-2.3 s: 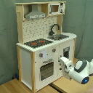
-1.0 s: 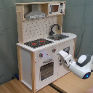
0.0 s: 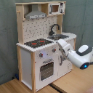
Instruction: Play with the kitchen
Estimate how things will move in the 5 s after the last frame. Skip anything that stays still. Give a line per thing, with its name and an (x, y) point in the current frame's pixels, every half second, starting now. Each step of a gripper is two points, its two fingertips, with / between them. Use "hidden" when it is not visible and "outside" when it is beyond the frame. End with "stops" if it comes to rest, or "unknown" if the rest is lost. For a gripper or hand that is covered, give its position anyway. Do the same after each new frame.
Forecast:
gripper: (57, 42)/(59, 48) (57, 37)/(60, 43) (59, 31)/(62, 37) (59, 28)/(63, 35) (59, 26)/(64, 31) (59, 23)/(64, 28) (58, 22)/(64, 26) (57, 28)/(63, 30) (57, 37)/(63, 37) (56, 42)/(62, 41) (54, 45)/(60, 43)

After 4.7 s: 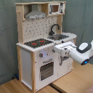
gripper: (55, 43)/(61, 41) (54, 45)/(60, 43) (56, 47)/(62, 44) (58, 50)/(63, 47) (56, 52)/(61, 48) (53, 53)/(58, 49) (50, 54)/(55, 51) (47, 55)/(52, 52) (44, 54)/(49, 52) (41, 56)/(47, 53) (39, 57)/(44, 54)

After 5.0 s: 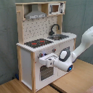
gripper: (39, 57)/(44, 54) (38, 56)/(43, 54) (40, 55)/(40, 55) (41, 55)/(41, 55) (41, 55)/(41, 55) (41, 55)/(41, 55) (41, 55)/(41, 55) (40, 55)/(40, 55) (40, 55)/(40, 55) (40, 55)/(40, 55) (40, 55)/(40, 56)

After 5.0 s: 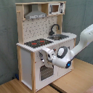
gripper: (40, 55)/(40, 56) (40, 53)/(41, 59) (40, 51)/(41, 58) (40, 51)/(42, 57) (40, 51)/(43, 56) (40, 52)/(43, 56) (40, 52)/(44, 55) (40, 53)/(44, 54) (41, 53)/(46, 53) (43, 53)/(48, 52) (45, 53)/(50, 51)

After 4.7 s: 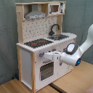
gripper: (44, 53)/(49, 52) (46, 53)/(51, 51) (49, 52)/(54, 50) (52, 52)/(57, 49) (54, 52)/(59, 50) (55, 51)/(60, 48) (56, 49)/(61, 47) (56, 51)/(60, 48) (53, 51)/(58, 49) (51, 52)/(56, 50) (50, 52)/(55, 50)

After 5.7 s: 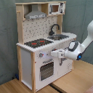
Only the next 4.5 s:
gripper: (53, 51)/(53, 51) (53, 51)/(53, 51) (53, 51)/(53, 51) (53, 51)/(53, 51) (53, 51)/(53, 51) (53, 51)/(53, 51) (53, 50)/(53, 50) (53, 50)/(53, 50) (52, 48)/(54, 53) (53, 48)/(55, 54)

